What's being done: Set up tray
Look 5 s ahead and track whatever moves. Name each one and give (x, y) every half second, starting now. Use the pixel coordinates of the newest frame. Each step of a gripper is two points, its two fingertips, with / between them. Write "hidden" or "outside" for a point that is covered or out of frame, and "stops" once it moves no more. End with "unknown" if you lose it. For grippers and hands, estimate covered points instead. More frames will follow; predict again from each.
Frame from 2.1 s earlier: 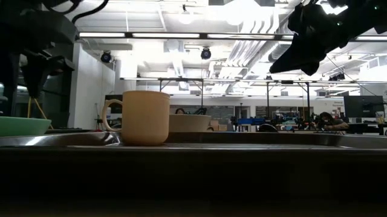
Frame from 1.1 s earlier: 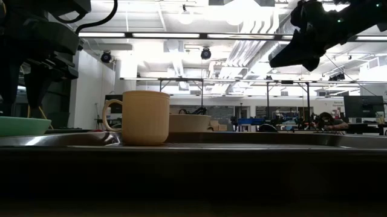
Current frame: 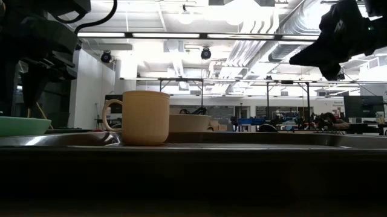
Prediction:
green plate: (11, 128) (11, 128) (11, 128) (11, 128) (11, 128) (16, 128) (10, 128) (6, 125) (6, 101) (13, 43) (23, 17)
robot's left gripper: (31, 108)/(4, 101) (29, 121)/(0, 117) (31, 131)/(2, 128) (31, 134)/(2, 131) (34, 134)/(6, 131) (36, 134)/(25, 133) (20, 133)/(20, 133) (6, 132)/(6, 132) (10, 109)/(9, 109) (26, 78)/(25, 78) (31, 53)/(31, 53)
robot's right gripper: (289, 61)/(289, 61) (290, 62)/(290, 62) (291, 62)/(291, 62) (291, 64)/(291, 64) (291, 64)/(291, 64) (291, 64)/(291, 64) (291, 64)/(291, 64) (291, 64)/(291, 64) (292, 68)/(292, 68) (293, 69)/(293, 69) (296, 64)/(296, 64)

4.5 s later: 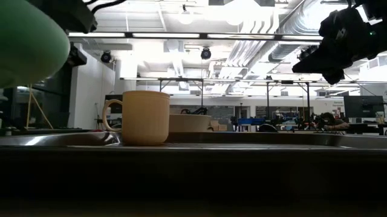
green plate: (13, 43) (23, 17) (33, 4) (68, 0) (135, 0) (194, 0) (233, 2) (260, 9) (266, 15) (275, 28) (277, 36)
robot's left gripper: (26, 78)/(25, 78) (31, 53)/(31, 53) (46, 31)/(46, 31) (91, 26)/(91, 26) (149, 14)/(149, 14) (178, 11)/(178, 11) (181, 21)/(181, 20) (179, 40)/(179, 40) (175, 48)/(175, 48) (184, 65)/(184, 65) (181, 68)/(181, 68)
robot's right gripper: (293, 69)/(293, 69) (296, 64)/(296, 64) (305, 58)/(305, 58) (316, 52)/(316, 52) (319, 48)/(319, 48) (321, 44)/(321, 44) (321, 43)/(321, 43) stops

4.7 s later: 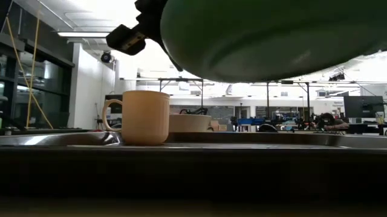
green plate: (278, 31) (276, 40) (274, 48) (272, 56) (273, 84) (270, 100) (268, 107) (266, 108) (259, 110) (253, 111) (249, 111)
robot's left gripper: (184, 66)/(184, 66) (176, 71)/(176, 71) (169, 75)/(169, 75) (168, 82)/(169, 82) (172, 96)/(172, 96) (163, 98)/(163, 98) (164, 98)/(164, 98) (159, 106)/(159, 106) (150, 106)/(150, 106) (146, 106)/(147, 106) (144, 107)/(147, 106)

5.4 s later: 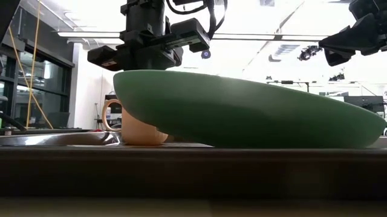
green plate: (249, 113) (247, 114) (247, 113) (245, 112) (245, 113) (243, 122) (240, 127) stops
robot's left gripper: (144, 107)/(148, 107) (144, 107)/(147, 107) (142, 107)/(146, 107) (141, 107)/(144, 107) (141, 107)/(145, 107) (136, 108)/(149, 106) (136, 108)/(155, 105) (150, 70)/(168, 63) (154, 11)/outside (150, 12)/outside (145, 8)/outside

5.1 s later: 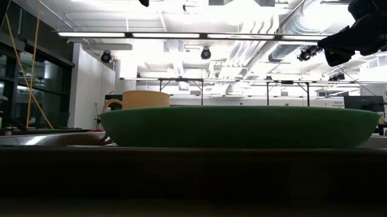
robot's left gripper: (145, 8)/outside (134, 33)/(147, 27) (155, 57)/(163, 54) (151, 68)/(158, 66) (147, 72)/(153, 71) (149, 74)/(155, 73) (145, 91)/(152, 90) (151, 101)/(158, 99) (152, 109)/(159, 107) (152, 111)/(159, 110) (151, 125)/(158, 124)
robot's right gripper: (321, 41)/(321, 41) (320, 42)/(320, 42) (315, 45)/(315, 45) (314, 46)/(314, 46) (313, 49)/(313, 49) (313, 49)/(313, 49) stops

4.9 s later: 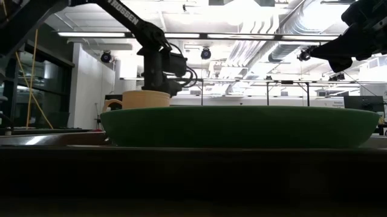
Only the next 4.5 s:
white bowl: hidden hidden hidden hidden hidden hidden (197, 70) (202, 57) (209, 36) (215, 21)
robot's left gripper: (151, 122)/(158, 121) (152, 127)/(159, 125) (156, 126)/(160, 126) (161, 125)/(162, 125) (168, 120)/(168, 120) (175, 99)/(176, 99) (181, 80)/(181, 79) (186, 71)/(186, 71) (193, 57)/(193, 57) (196, 45)/(197, 44)

